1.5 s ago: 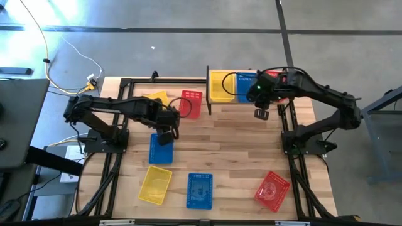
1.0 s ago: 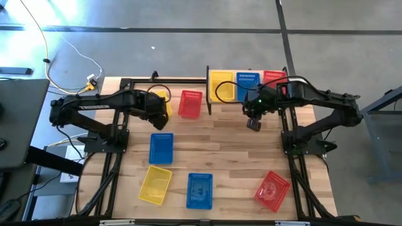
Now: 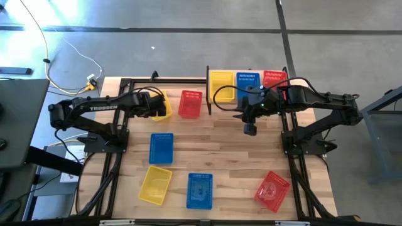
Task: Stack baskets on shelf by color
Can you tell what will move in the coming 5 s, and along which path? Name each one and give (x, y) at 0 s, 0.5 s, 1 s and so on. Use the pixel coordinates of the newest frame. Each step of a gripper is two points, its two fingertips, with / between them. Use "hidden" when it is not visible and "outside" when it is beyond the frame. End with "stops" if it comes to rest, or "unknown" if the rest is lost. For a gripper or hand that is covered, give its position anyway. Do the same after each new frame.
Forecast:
yellow plastic basket: (160, 106) (160, 106) (160, 107) (162, 107) (165, 105) (176, 106) (188, 119) (191, 122) (193, 122) (194, 123) (196, 124)
robot's left gripper: (147, 112)/(151, 112) (148, 112)/(151, 111) (148, 111)/(150, 110) (153, 112)/(153, 112) (152, 106)/(152, 106) (166, 106)/(166, 106) (176, 118)/(176, 118) (179, 121)/(179, 121) (181, 122)/(181, 122) (186, 124)/(186, 124) (187, 127)/(188, 127)
robot's right gripper: (233, 117)/(233, 112) (233, 117)/(233, 112) (233, 116)/(232, 112) (231, 119)/(230, 114) (229, 122)/(228, 117) (217, 131)/(216, 126) (205, 150)/(204, 146) (193, 152)/(193, 148) (192, 145)/(192, 141) (197, 143)/(197, 138) (199, 141)/(199, 141)

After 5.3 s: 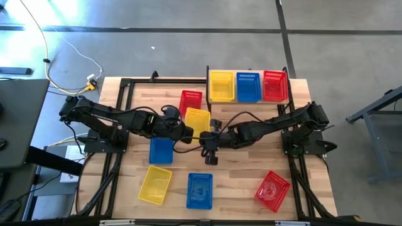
yellow plastic basket: (197, 125) (203, 131) (212, 114) (216, 102) (220, 90) (223, 82) stops
robot's left gripper: (186, 128)/(188, 129) (185, 126)/(189, 129) (180, 113)/(184, 116) (179, 106)/(183, 108) (178, 101)/(182, 103) (177, 97)/(181, 99) (177, 98)/(181, 100) (169, 111)/(173, 114) (165, 124)/(169, 128) (165, 131)/(168, 135) (165, 132)/(168, 136)
robot's right gripper: (200, 141)/(200, 141) (208, 145)/(208, 145) (219, 129)/(219, 129) (230, 98)/(230, 98) (229, 95)/(229, 95) (228, 93)/(228, 93) (228, 94)/(228, 90) (225, 101)/(226, 96) (221, 130)/(223, 126) (221, 160)/(224, 157) (211, 189)/(211, 184)

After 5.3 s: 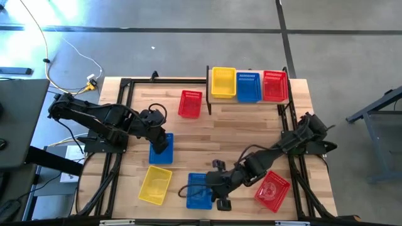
blue plastic basket: (200, 191) (200, 191) (200, 191) (200, 191) (200, 191) (202, 190) (203, 187) (211, 162) (221, 132) (243, 97) (267, 67)
robot's left gripper: (165, 131)/(168, 135) (165, 129)/(168, 133) (165, 132)/(168, 136) (163, 132)/(167, 135) (163, 130)/(166, 134) (163, 130)/(166, 134) (163, 130)/(166, 134) (163, 130)/(166, 134) (163, 130)/(166, 134) (163, 127)/(166, 131) (169, 114)/(173, 117)
robot's right gripper: (208, 195)/(207, 189) (210, 207)/(207, 201) (207, 212)/(204, 205) (205, 217)/(203, 210) (204, 217)/(203, 210) (208, 210)/(207, 205) (210, 204)/(210, 204) (213, 187)/(213, 187) (222, 150)/(222, 150) (242, 115)/(242, 115) (266, 88)/(266, 88)

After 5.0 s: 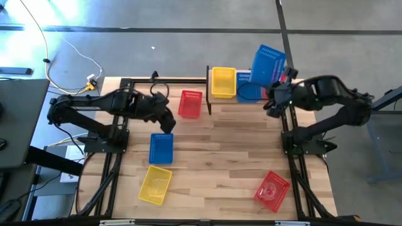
blue plastic basket: (267, 67) (260, 70) (257, 73) (255, 76) (253, 79) (251, 82) stops
robot's left gripper: (169, 114)/(173, 117) (169, 95)/(173, 97) (165, 87)/(169, 89) stops
robot's right gripper: (266, 88)/(266, 88) (264, 87)/(264, 87) (257, 90)/(257, 90) (255, 93)/(255, 93) (256, 96)/(256, 96) (254, 98)/(254, 98) (253, 98)/(253, 98) (253, 96)/(253, 96) (252, 97)/(252, 96) (254, 95)/(255, 91) (253, 97)/(255, 93)

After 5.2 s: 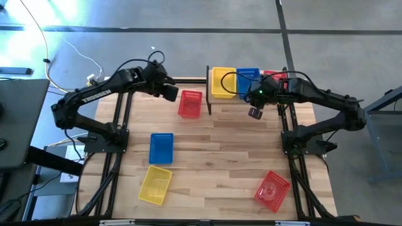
robot's left gripper: (168, 91)/(172, 93) (173, 100)/(177, 101) (177, 104)/(180, 106) (177, 106)/(181, 107) (179, 105)/(179, 105) (179, 97)/(179, 97) (179, 97)/(179, 97) (181, 102)/(182, 102) stops
robot's right gripper: (248, 100)/(250, 95) (245, 104)/(246, 99) (245, 103)/(247, 99) (244, 103)/(246, 99) (238, 105)/(240, 100) (223, 113)/(223, 107) (204, 125)/(203, 120) (194, 129)/(194, 124) (191, 126)/(192, 120) (188, 125)/(189, 120) (191, 122)/(191, 118)

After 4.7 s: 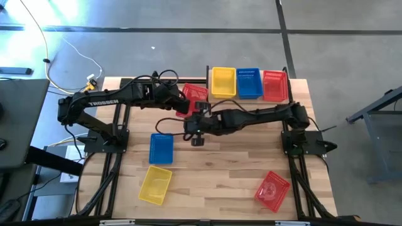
red plastic basket: (192, 102) (193, 103) (195, 106) (201, 107) (216, 92) (245, 75) (268, 75) (273, 77) (278, 80) (277, 82) (277, 83)
robot's left gripper: (181, 102)/(181, 102) (182, 104)/(183, 104) (181, 104)/(184, 105) (182, 100)/(186, 101) (184, 96)/(188, 98) (187, 95)/(190, 97) stops
robot's right gripper: (188, 123)/(188, 118) (193, 121)/(193, 120) (196, 122)/(196, 122) (207, 124)/(207, 124) (215, 113)/(215, 113) (249, 92)/(249, 92) (273, 92)/(273, 92) (280, 93)/(280, 93) stops

